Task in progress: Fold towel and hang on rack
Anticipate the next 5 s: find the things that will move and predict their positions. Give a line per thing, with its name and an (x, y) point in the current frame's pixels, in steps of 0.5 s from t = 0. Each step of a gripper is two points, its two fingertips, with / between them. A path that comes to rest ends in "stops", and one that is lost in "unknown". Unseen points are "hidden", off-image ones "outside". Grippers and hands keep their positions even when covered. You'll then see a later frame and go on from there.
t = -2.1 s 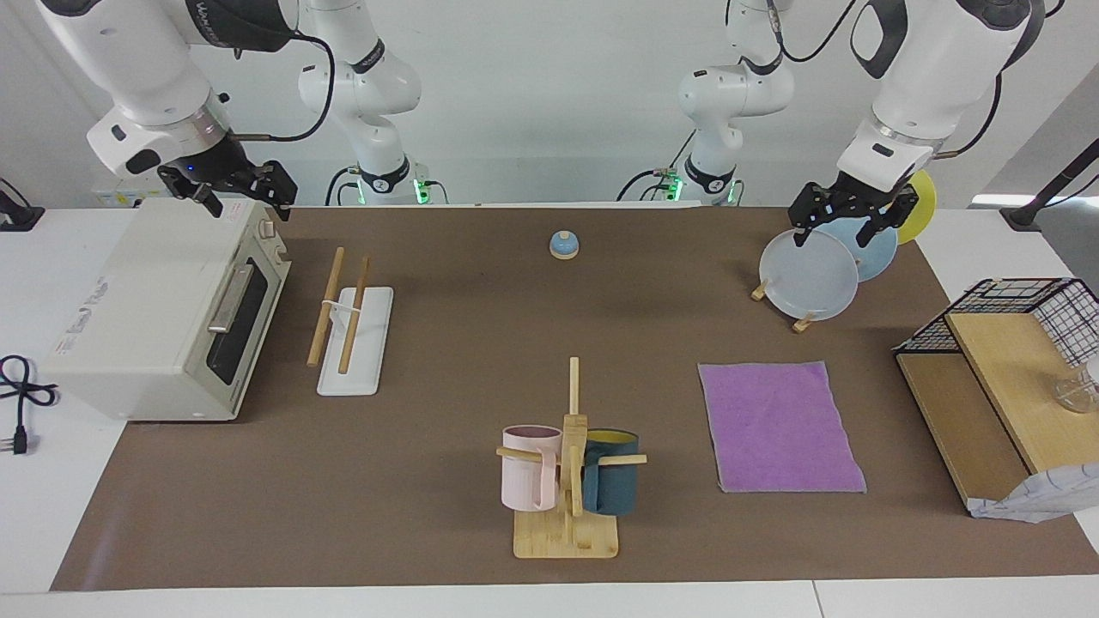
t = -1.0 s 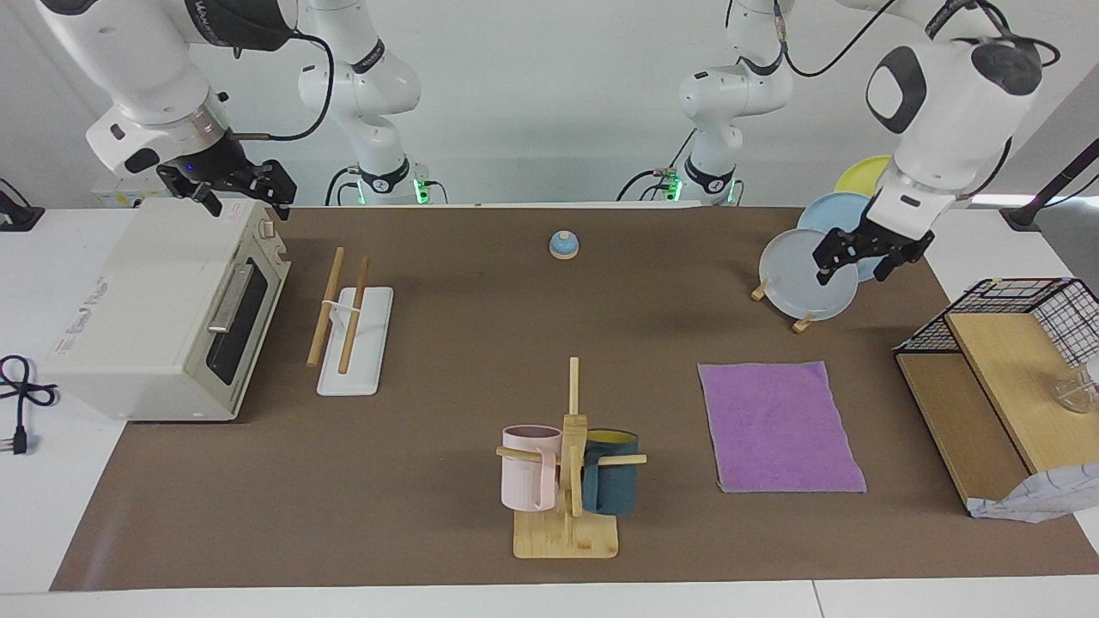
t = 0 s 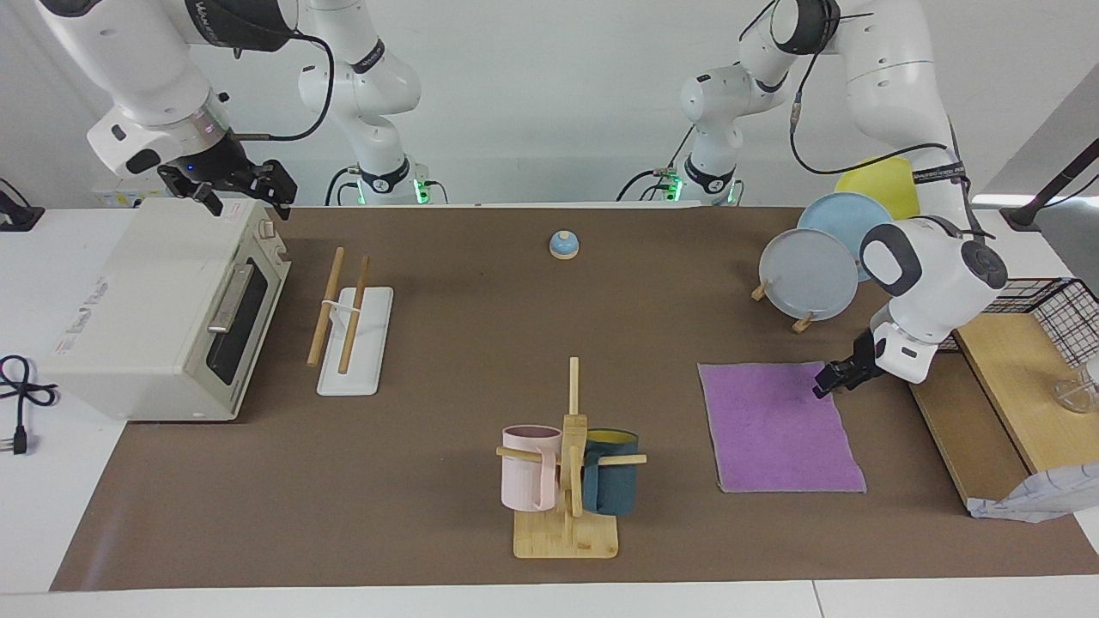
purple and gray towel: (780, 426) (780, 426) (780, 426) (780, 426) (770, 421) (744, 409) (726, 409) stops
robot's left gripper: (818, 391)/(845, 383) (817, 380)/(838, 372) (819, 378)/(830, 374) (822, 375)/(823, 375) (823, 366)/(824, 366) (699, 339)/(700, 339) (685, 353)/(686, 353) (670, 364)/(671, 364) (682, 365)/(717, 360) (705, 365)/(736, 356) (703, 365)/(724, 356)

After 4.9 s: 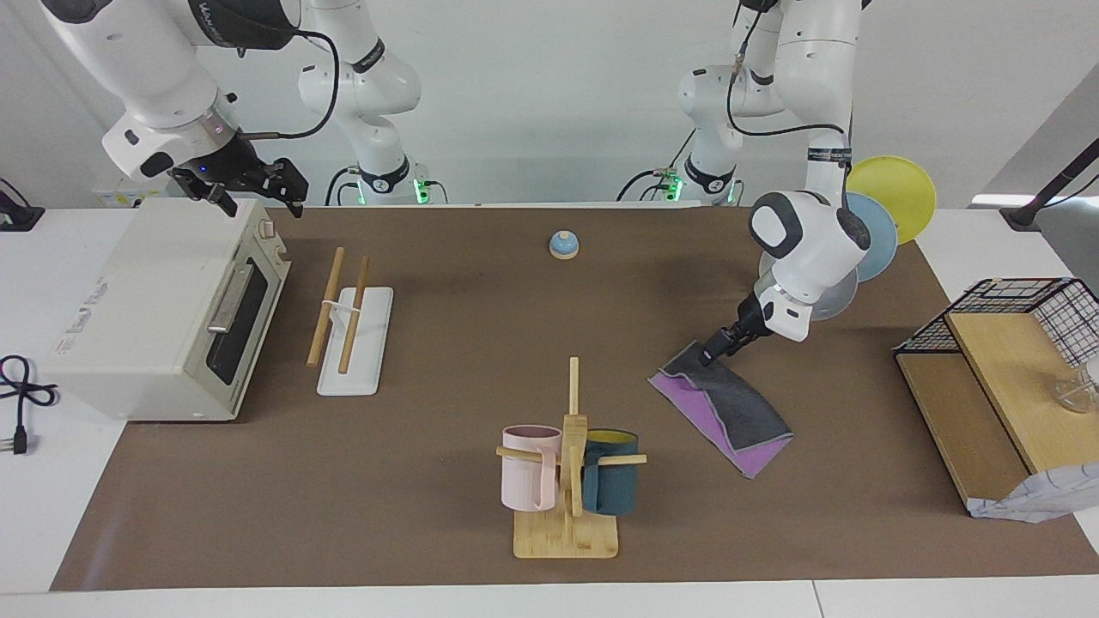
purple and gray towel: (723, 409) (723, 409) (722, 410) (723, 409) (722, 396) (680, 314) (640, 290) (591, 265) (567, 253) stops
robot's left gripper: (704, 364)/(728, 353) (700, 367)/(715, 360) (703, 366)/(704, 366) (708, 362)/(708, 362) (719, 345)/(720, 344) (695, 291)/(695, 291) (616, 241)/(616, 240) (575, 223)/(574, 222) stops
robot's right gripper: (235, 212)/(297, 212) (236, 212)/(297, 212) (236, 212)/(297, 212) (248, 212)/(307, 212) (292, 209)/(339, 218) (366, 224)/(388, 243) (469, 211)/(472, 242) (537, 210)/(539, 241) (542, 214)/(546, 245) (540, 220)/(548, 247) (550, 233)/(552, 239)

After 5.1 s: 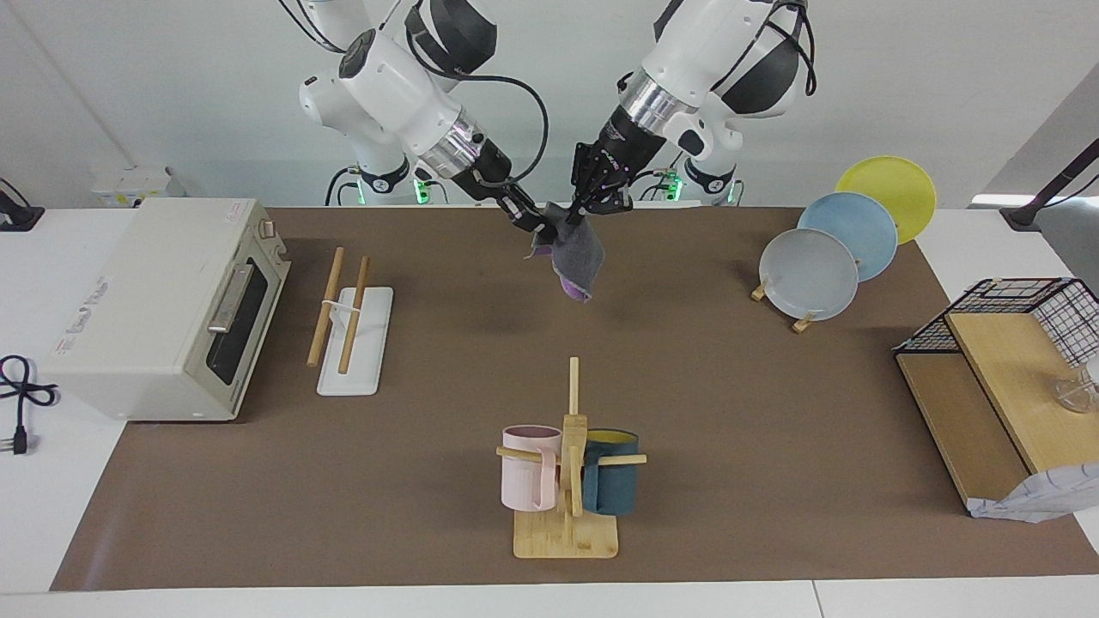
purple and gray towel: (572, 254) (569, 254) (461, 268) (374, 281) (346, 283) (338, 293) (348, 299) stops
robot's left gripper: (570, 222)/(570, 222) (572, 226)/(568, 220) (610, 254)/(599, 217) (747, 285)/(759, 259) (816, 259)/(862, 246) (803, 237)/(856, 234) (808, 235)/(866, 231) (816, 236)/(873, 230) stops
robot's right gripper: (551, 235)/(552, 237) (550, 231)/(551, 232) (448, 237)/(449, 238) (329, 254)/(331, 254) (289, 265)/(290, 264) (276, 279)/(277, 279) (249, 278)/(284, 273) (219, 244)/(281, 240) (203, 213)/(268, 212) (211, 228)/(274, 228) (201, 222)/(265, 224)

